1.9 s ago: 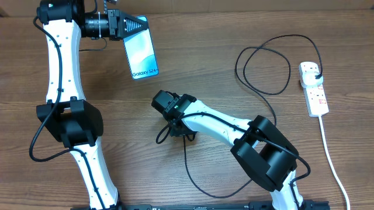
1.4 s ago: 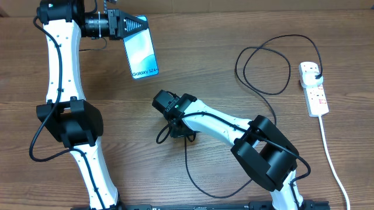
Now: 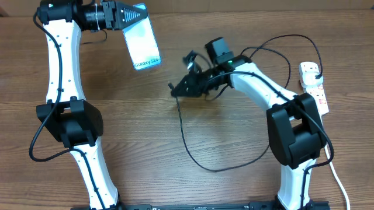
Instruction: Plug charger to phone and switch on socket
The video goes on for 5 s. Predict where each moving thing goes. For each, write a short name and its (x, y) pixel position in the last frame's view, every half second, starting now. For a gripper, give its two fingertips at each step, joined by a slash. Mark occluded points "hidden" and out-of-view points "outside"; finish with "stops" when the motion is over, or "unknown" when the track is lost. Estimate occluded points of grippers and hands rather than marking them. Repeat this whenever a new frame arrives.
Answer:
Galaxy S24+ smartphone: (140, 37) (140, 26) (145, 15) (146, 13) (146, 12) (141, 8) (137, 5) (138, 4) (139, 4) (140, 3) (142, 4)
black charger cable: (251, 99) (249, 93) (247, 89) (245, 88) (244, 88) (243, 86) stops
robot's left gripper: (147, 13)/(147, 13) outside outside outside outside outside outside outside outside outside outside
robot's right gripper: (173, 95)/(173, 95) (168, 77)/(168, 77) (163, 62)/(163, 62) (162, 56)/(162, 56) (162, 54)/(162, 54) (161, 49)/(161, 49) (161, 44)/(161, 44) stops

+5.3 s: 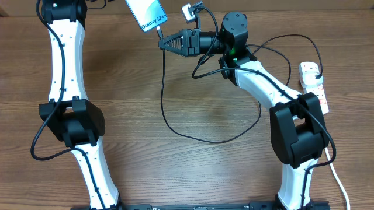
Galaxy S24+ smartphone: (143, 4) (146, 4) (145, 6) (145, 7) (146, 8) (151, 9) (149, 9) (144, 9) (144, 10) (157, 16) (161, 16)
robot's right gripper: (161, 44)/(161, 44) (161, 44)/(161, 44) (161, 46)/(161, 46) (161, 49)/(161, 49) (161, 51)/(161, 51) (160, 53)/(160, 53) (160, 53)/(160, 53) (161, 53)/(161, 53) (164, 65)/(164, 65) (167, 66)/(166, 66) (171, 62)/(171, 62)

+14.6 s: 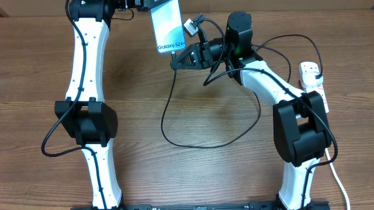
Galaxy S24+ smartphone: (167, 20) (167, 20) (167, 20) (175, 26) (164, 21) (157, 11) (160, 5) (157, 4) (160, 2) (162, 2) (163, 1)
black charger cable: (243, 89) (243, 89) (244, 89) (251, 87) (255, 86) (254, 85) (252, 85) (251, 84) (250, 82) (249, 81) (248, 79)
robot's left gripper: outside outside outside (191, 5)/(191, 5) outside outside outside outside outside stops
robot's right gripper: (172, 64)/(172, 64) (172, 63)/(172, 63) (173, 63)/(173, 63) (195, 38)/(195, 38) (191, 44)/(191, 44) (189, 48)/(189, 48) (178, 43)/(178, 43) (179, 36)/(179, 36) (179, 29)/(179, 29) (180, 24)/(180, 24) (181, 20)/(181, 20)

